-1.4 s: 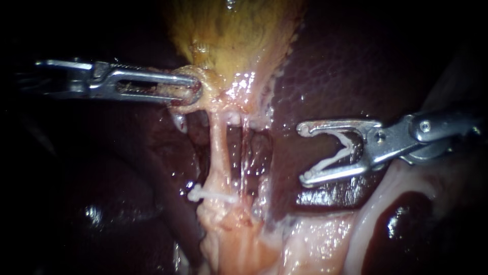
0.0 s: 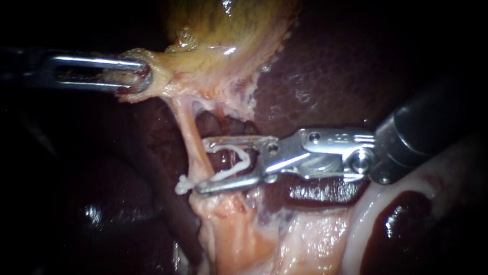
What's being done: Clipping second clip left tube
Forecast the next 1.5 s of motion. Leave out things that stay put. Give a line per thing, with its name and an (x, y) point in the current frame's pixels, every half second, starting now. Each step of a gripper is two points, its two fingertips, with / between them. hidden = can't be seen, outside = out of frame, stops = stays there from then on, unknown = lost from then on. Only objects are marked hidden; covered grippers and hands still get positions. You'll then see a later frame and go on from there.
white surgical clip: (231, 161) (212, 190) (201, 199) (196, 196)
right gripper: (204, 144)/(194, 189) (181, 172)/(180, 219) (170, 186)/(171, 222) (166, 190)/(166, 206)

